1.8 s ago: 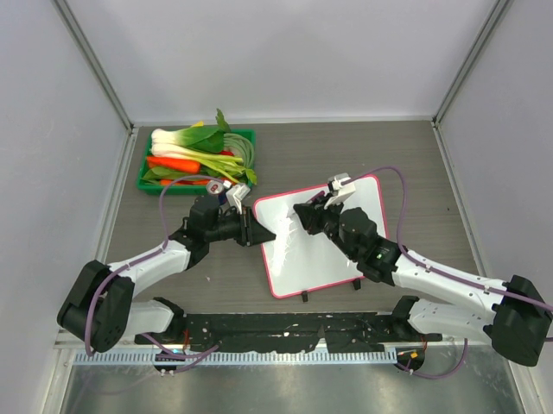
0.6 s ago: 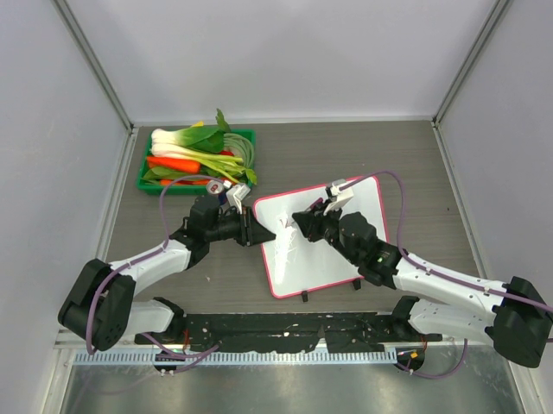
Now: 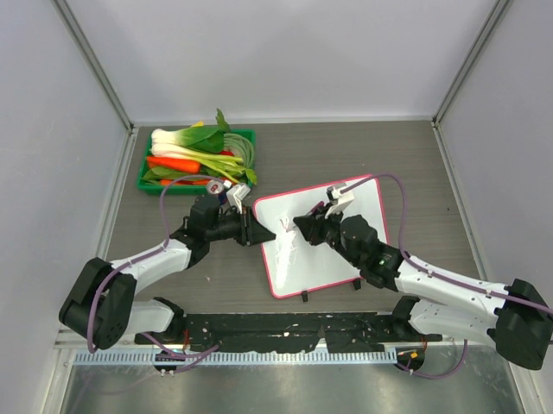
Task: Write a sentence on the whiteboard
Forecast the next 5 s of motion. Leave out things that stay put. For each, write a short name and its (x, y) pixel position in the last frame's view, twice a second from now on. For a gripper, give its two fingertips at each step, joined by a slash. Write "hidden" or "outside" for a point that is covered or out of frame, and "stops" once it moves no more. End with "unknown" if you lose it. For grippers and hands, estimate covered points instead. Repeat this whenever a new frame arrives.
magenta marker: (306, 216) (308, 219) (310, 221) (312, 216) (313, 216) (312, 221) (314, 218) (314, 216) (316, 214) (317, 215) (317, 219)
robot's right gripper: (297, 218)/(300, 217) (298, 226)/(301, 224) (301, 222)/(304, 221) (302, 218)/(306, 217) (303, 218)/(307, 217) (303, 223)/(307, 222) (307, 221)/(310, 220) (303, 217)/(307, 216) (307, 214)/(310, 213) (308, 216)/(311, 215) (308, 220)/(312, 219)

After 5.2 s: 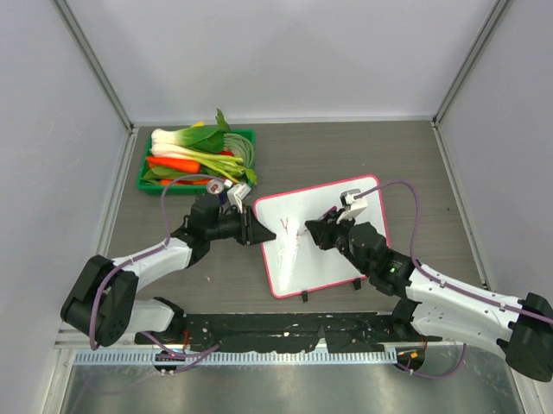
magenta marker: (318, 221) (319, 218) (319, 216) (319, 216) (322, 219) (325, 220) (329, 214) (328, 214) (327, 216) (331, 219) (338, 215)
robot's right gripper: (308, 222)/(312, 221) (310, 222)/(313, 221) (310, 215)/(314, 215) (311, 216)/(315, 216) (312, 222)/(315, 221) (316, 220)/(320, 220) (321, 214)/(325, 214) (321, 214)/(325, 213) (317, 217)/(321, 217) (321, 221)/(325, 220) (329, 215)/(333, 215)

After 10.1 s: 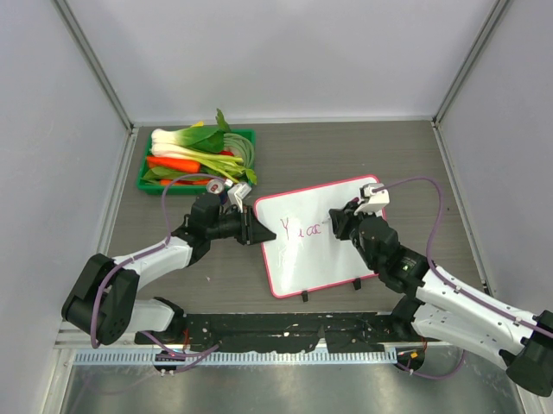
magenta marker: (340, 211) (341, 215) (341, 218) (340, 215) (344, 211) (348, 213) (349, 216) (351, 213) (356, 204) (359, 205) (362, 207)
robot's right gripper: (333, 210)/(337, 210) (333, 216)/(337, 216) (332, 219)/(336, 219) (332, 216)/(336, 215) (337, 211)/(341, 211) (339, 213)/(343, 213) (340, 217)/(344, 218) (341, 215)/(345, 215) (345, 204)/(348, 204) (348, 206)/(351, 206) (352, 208)/(355, 207)

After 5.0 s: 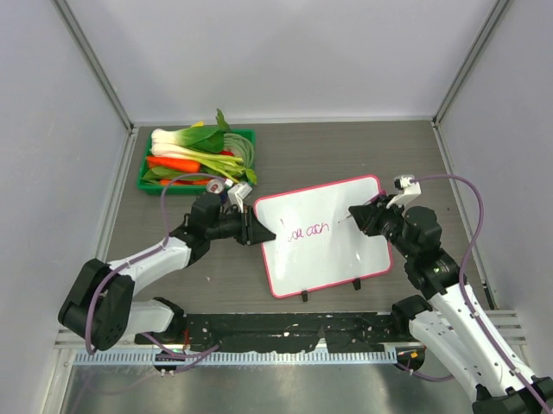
pink-framed whiteboard: (324, 236) (315, 231) (307, 223) stops
magenta marker: (362, 207) (358, 205) (352, 201) (344, 194) (335, 191) (339, 189) (340, 189) (337, 190) (338, 194) (340, 195) (340, 186)
robot's left gripper: (270, 233)/(273, 235) (261, 234)/(266, 236) (251, 224)/(256, 225) stops
robot's right gripper: (352, 208)/(355, 207) (349, 207)/(352, 206) (342, 203)/(345, 202) (334, 195)/(337, 195) (325, 191)/(328, 190) (330, 189)/(334, 189) (331, 189)/(335, 189) (328, 190)/(332, 190) (329, 196)/(333, 196) (331, 196)/(335, 196) (333, 186)/(336, 186)

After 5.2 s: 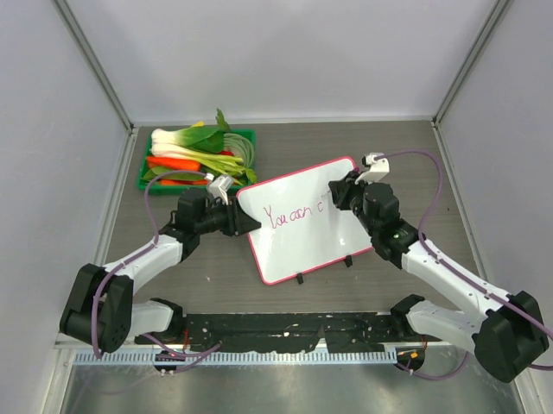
magenta marker: (340, 183) (340, 182) (340, 183) (340, 188) (342, 193) (343, 194) (344, 191) (344, 187) (343, 186) (343, 190) (345, 194)
robot's right gripper: (332, 183)/(335, 183) (331, 182)/(335, 182) (331, 183)/(335, 183) (332, 189)/(336, 189) (334, 194)/(337, 194) (334, 196)/(338, 196) (336, 190)/(340, 190) (336, 188)/(340, 189) (335, 187)/(339, 187) (333, 191)/(337, 191) (337, 196)/(341, 196)

